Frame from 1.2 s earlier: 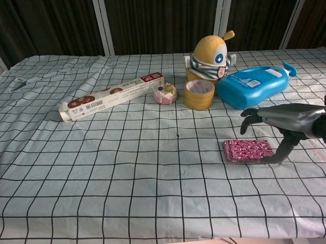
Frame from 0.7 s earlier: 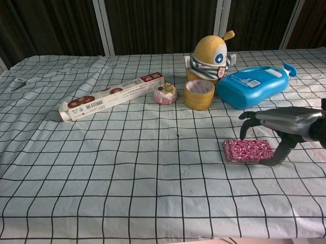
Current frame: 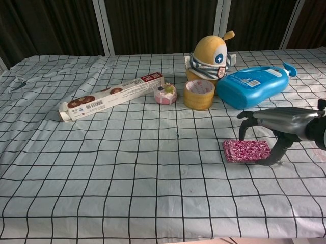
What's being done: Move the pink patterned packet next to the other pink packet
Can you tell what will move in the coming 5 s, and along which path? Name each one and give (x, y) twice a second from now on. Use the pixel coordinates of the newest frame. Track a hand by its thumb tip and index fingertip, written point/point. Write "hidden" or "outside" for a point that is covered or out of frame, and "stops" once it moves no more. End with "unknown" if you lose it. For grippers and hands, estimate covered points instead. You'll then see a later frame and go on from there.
pink patterned packet: (248, 150) (270, 129) (281, 128) stops
pink patterned packet: hidden (248, 150) (248, 150) (248, 150) (248, 150) (247, 151) (246, 150) (246, 127) (230, 122) (224, 125) (224, 125)
blue pump bottle: (254, 86) (254, 86) (254, 86) (254, 86) (254, 86) (254, 86) (254, 86) (254, 86) (260, 85) (269, 84) (268, 85)
yellow plush toy: (209, 63) (209, 63) (209, 63) (209, 63) (209, 63) (209, 63) (209, 63) (209, 63) (207, 61) stops
five-fingered robot hand: (256, 162)/(241, 140) (276, 140)/(263, 118) (290, 136)/(275, 113) (281, 142)/(262, 117) (258, 156)/(241, 133) (253, 161)/(238, 139) (253, 161)/(239, 139) (250, 138)/(239, 117) (234, 131)/(223, 105) (248, 130)/(230, 91) (276, 125)/(253, 79)

